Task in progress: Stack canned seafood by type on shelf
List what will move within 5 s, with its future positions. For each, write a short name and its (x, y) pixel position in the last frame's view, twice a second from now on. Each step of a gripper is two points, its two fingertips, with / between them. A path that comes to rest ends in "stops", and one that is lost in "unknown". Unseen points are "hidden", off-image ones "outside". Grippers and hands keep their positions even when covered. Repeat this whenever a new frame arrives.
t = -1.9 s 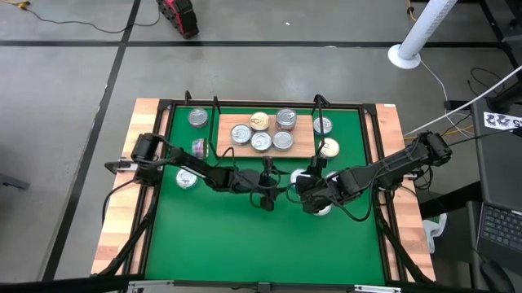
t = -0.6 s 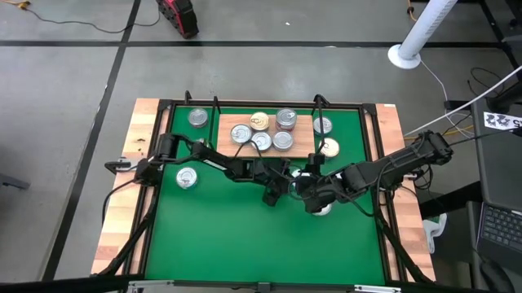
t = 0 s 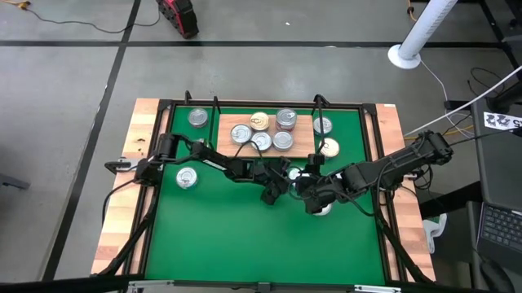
blue-label silver can: (296, 177) (293, 176) (290, 174) (288, 175) (290, 175) (291, 176) (291, 177) (291, 181) (291, 186) stops
robot's left gripper: (292, 183)/(291, 185) (292, 186)/(292, 186) (288, 185)/(288, 185) (290, 183)/(290, 183) (292, 181)/(292, 181) (292, 181)/(292, 181) (292, 183)/(292, 183) (292, 186)/(291, 190) (288, 181)/(283, 193) stops
robot's right gripper: (298, 187)/(299, 173) (301, 192)/(301, 178) (303, 195)/(302, 181) (298, 190)/(299, 178) (296, 189)/(297, 177) (296, 188)/(295, 177) (295, 185)/(294, 175) (293, 190)/(293, 183) (291, 193)/(291, 186) stops

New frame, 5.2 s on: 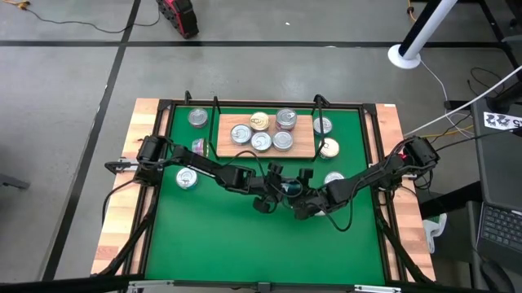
blue-label silver can: (290, 188) (267, 161) (248, 139) (238, 127) stops
robot's left gripper: (285, 182)/(282, 189) (270, 166)/(268, 174) (245, 136)/(246, 143) (238, 127)/(239, 134) (241, 129)/(241, 137) (241, 129)/(241, 139) (242, 128)/(241, 140) (242, 132)/(240, 143) (241, 130)/(240, 141) (248, 138)/(248, 149) (244, 149)/(246, 162)
robot's right gripper: (289, 196)/(290, 183) (295, 193)/(295, 177) stops

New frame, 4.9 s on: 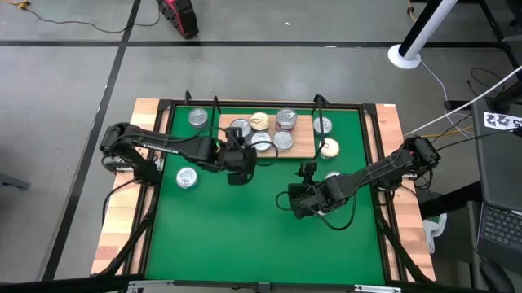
robot's left gripper: (247, 146)/(248, 158) (230, 157)/(233, 169) (203, 165)/(211, 175) (193, 149)/(202, 158) (176, 145)/(187, 148) (190, 148)/(200, 151) (190, 148)/(200, 151) (190, 148)/(200, 151) (190, 146)/(200, 149) (193, 149)/(203, 152) (188, 148)/(203, 153)
robot's right gripper: (296, 190)/(296, 173) (296, 190)/(296, 173) (296, 190)/(296, 173) (296, 190)/(296, 174) (296, 191)/(296, 174) (296, 191)/(296, 174) (293, 196)/(293, 179) (277, 194)/(280, 177) stops

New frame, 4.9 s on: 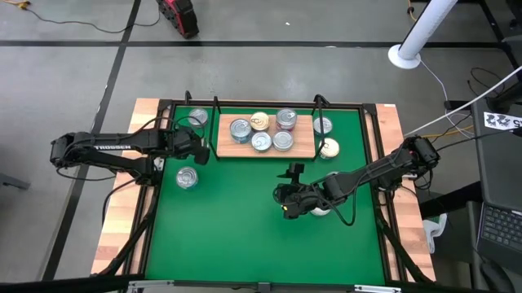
pink-label gold-lid can: (200, 148) hidden hidden hidden (200, 148) (200, 148) (195, 152) (196, 160) (199, 169) (212, 171) (241, 162)
robot's left gripper: (188, 148)/(203, 153) (188, 147)/(203, 151) (189, 147)/(204, 151) (192, 150)/(206, 154) (193, 152)/(206, 157) (195, 153)/(204, 156) (188, 157)/(197, 160) (189, 159)/(197, 160) (188, 173)/(193, 175) (204, 173)/(206, 175) (234, 168)/(234, 169)
robot's right gripper: (275, 193)/(278, 176) (276, 193)/(278, 176) (277, 194)/(278, 177) (276, 194)/(278, 177) (276, 194)/(278, 177) (276, 194)/(278, 177) (276, 194)/(278, 177) (274, 195)/(276, 177) (269, 195)/(272, 177) (273, 195)/(274, 177) (279, 166)/(278, 148)

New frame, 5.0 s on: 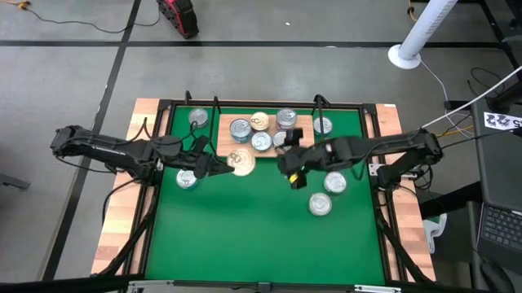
pink-label gold-lid can: (241, 162) (244, 155) (244, 150) (243, 148) (243, 147) (242, 147) (242, 147) (242, 147) (242, 148) (244, 150) (251, 152)
robot's left gripper: (234, 168)/(234, 169) (238, 164)/(237, 163) (239, 160)/(238, 159) (239, 157)/(237, 155) (239, 157)/(236, 155) (238, 158)/(235, 155) (238, 158)/(235, 156) (238, 157)/(235, 156) (239, 159)/(237, 158) (238, 161)/(236, 159) (245, 163)/(246, 163)
robot's right gripper: (279, 166)/(278, 148) (276, 163)/(273, 144) (269, 160)/(266, 145) (258, 163)/(254, 153) (253, 163)/(248, 155) (251, 156)/(247, 148) (250, 153)/(248, 148) (251, 154)/(248, 149) (252, 155)/(249, 151) (253, 156)/(250, 151) (259, 158)/(254, 154)

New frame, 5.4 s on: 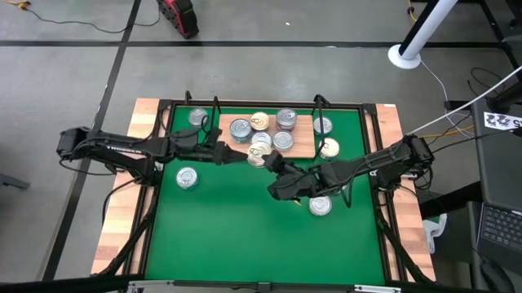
pink-label gold-lid can: (259, 155) (261, 137) (259, 116) stops
robot's left gripper: (246, 158)/(247, 157) (245, 160)/(246, 160) (245, 160)/(246, 162) (245, 160)/(245, 163) (245, 160)/(245, 163) (245, 160)/(245, 163) (244, 161)/(245, 164) (244, 161)/(245, 164) (244, 159)/(242, 163) (228, 177)/(224, 184) (192, 194)/(197, 202)
robot's right gripper: (269, 160)/(264, 156) (270, 141)/(266, 133) (266, 122)/(263, 114) (264, 118)/(262, 110) (264, 118)/(262, 110) (264, 119)/(262, 111) (264, 120)/(262, 111) (265, 123)/(261, 109) (265, 124)/(260, 110) (267, 134)/(262, 120) (264, 174)/(257, 158)

